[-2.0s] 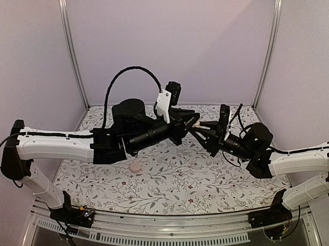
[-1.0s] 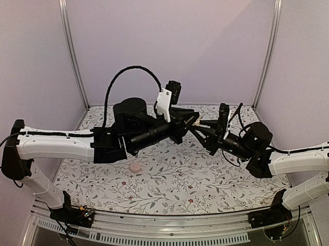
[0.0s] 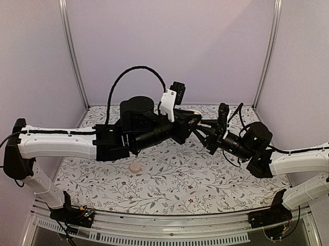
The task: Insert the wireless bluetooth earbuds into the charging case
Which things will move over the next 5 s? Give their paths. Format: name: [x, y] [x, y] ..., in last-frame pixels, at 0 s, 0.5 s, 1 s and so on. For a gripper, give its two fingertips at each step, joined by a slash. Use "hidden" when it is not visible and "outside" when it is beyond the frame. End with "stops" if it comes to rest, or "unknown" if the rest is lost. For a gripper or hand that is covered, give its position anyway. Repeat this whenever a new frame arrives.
white charging case: [194, 118] [194, 118] [194, 118] [194, 120] [192, 131] [188, 142] [187, 145] [187, 144] [188, 143] hidden hidden
robot's left gripper: [194, 115]/[200, 117] [193, 115]/[200, 118] [191, 112]/[200, 117] [183, 106]/[193, 111] [157, 99]/[165, 112] [180, 137]/[180, 163] [189, 144]/[188, 171] [183, 139]/[185, 156] [166, 126]/[175, 158] [178, 127]/[185, 153] [182, 133]/[187, 153]
robot's right gripper: [190, 126]/[193, 122] [190, 126]/[193, 122] [190, 127]/[192, 123] [191, 127]/[193, 122] [192, 144]/[192, 139] [190, 152]/[189, 146] [189, 153]/[188, 148] [190, 152]/[188, 147] [189, 146]/[188, 142] [184, 145]/[184, 143] [184, 145]/[184, 143]

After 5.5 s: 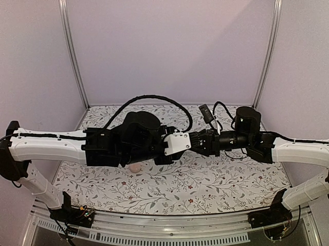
robot's left gripper: [183, 135]/[185, 149] [163, 116]/[169, 126] [139, 117]/[146, 119] [140, 122]/[146, 123] [140, 127]/[147, 128] [133, 119]/[147, 121] [123, 123]/[138, 125] [122, 160]/[140, 163] [126, 167]/[141, 172] [131, 166]/[142, 171] [134, 166]/[143, 170]
robot's right gripper: [184, 145]/[184, 142] [205, 120]/[210, 115] [216, 118]/[226, 117] [216, 125]/[227, 124] [212, 131]/[223, 128] [212, 131]/[222, 128] [209, 135]/[217, 130] [206, 140]/[214, 134] [206, 141]/[214, 135] [207, 143]/[214, 136] [206, 144]/[213, 136]

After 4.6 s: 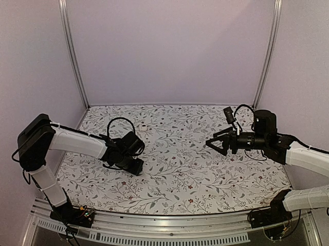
pink charging case: hidden hidden [150, 163] [154, 171] [157, 178] [159, 182] hidden hidden [180, 136] [174, 137] [172, 139]
robot's left gripper: [132, 166]/[141, 170] [138, 164]/[146, 168] [152, 160]/[159, 164] [159, 172]/[161, 176] [162, 181]/[164, 185] [164, 187]/[165, 191] [164, 188]/[165, 192] [149, 141]/[150, 150] [150, 130]/[143, 128] [171, 136]/[162, 132] [178, 143]/[172, 140]
robot's right gripper: [207, 143]/[214, 136] [204, 147]/[211, 138] [190, 169]/[193, 153] [177, 179]/[178, 160] [168, 193]/[166, 174] [167, 193]/[165, 181] [165, 191]/[164, 185] [172, 173]/[172, 167] [181, 138]/[184, 131] [174, 143]/[176, 135] [172, 143]/[174, 135]

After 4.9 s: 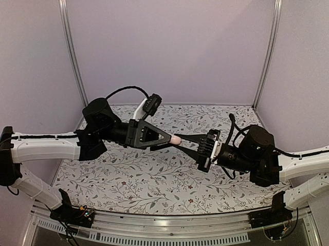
pink charging case: [172, 139] [171, 139] [174, 138] [172, 133] [171, 135] [172, 136] [181, 136] [190, 135] [189, 140] [188, 142] [186, 144]
robot's left gripper: [177, 142]/[170, 139] [178, 143]/[173, 141] [179, 141]/[176, 140] [176, 137]/[179, 136] [176, 140]/[180, 139] [175, 140]/[179, 140] [153, 121]/[160, 131] [162, 131]/[163, 151] [179, 132]/[180, 149] [185, 140]/[185, 151] [185, 143]/[185, 150]
robot's right gripper: [172, 143]/[174, 135] [172, 143]/[174, 135] [169, 152]/[176, 130] [173, 146]/[178, 130] [173, 142]/[176, 133] [173, 141]/[176, 135] [182, 139]/[184, 133] [190, 140]/[191, 133] [188, 148]/[188, 140] [187, 148]/[187, 141] [187, 152]/[188, 138]

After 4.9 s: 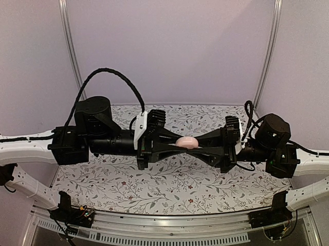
pink charging case: [187, 143] [180, 149] [181, 151] [182, 151] [182, 151] [184, 153] [191, 146] [209, 135] [220, 130] [220, 129] [222, 128]
robot's left gripper: [186, 142]/[186, 149] [179, 147]/[179, 154] [181, 149]/[181, 156] [182, 151]/[182, 157] [180, 142]/[181, 158] [176, 134]/[178, 149] [172, 125]/[175, 139] [164, 134]/[169, 145] [176, 152]/[179, 161] [183, 156]/[188, 162] [184, 159]/[190, 166]
robot's right gripper: [187, 150]/[187, 140] [188, 154]/[188, 137] [184, 158]/[184, 146] [184, 156]/[184, 150] [184, 156]/[184, 150] [184, 159]/[184, 153] [189, 159]/[189, 153] [212, 138]/[213, 133] [219, 136]/[221, 132] stops

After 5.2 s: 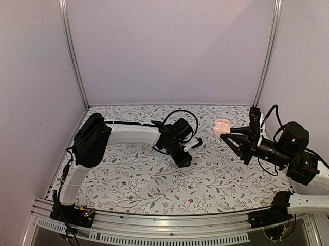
robot's left gripper: [183, 158]/[188, 165] [166, 152]/[172, 157] [170, 155]/[177, 164] [178, 158]/[190, 173] [170, 158]/[182, 174] [147, 156]/[161, 168] [161, 163]/[174, 177] [162, 157]/[176, 170] [163, 148]/[177, 160] [179, 147]/[188, 155] [176, 158]/[184, 164]

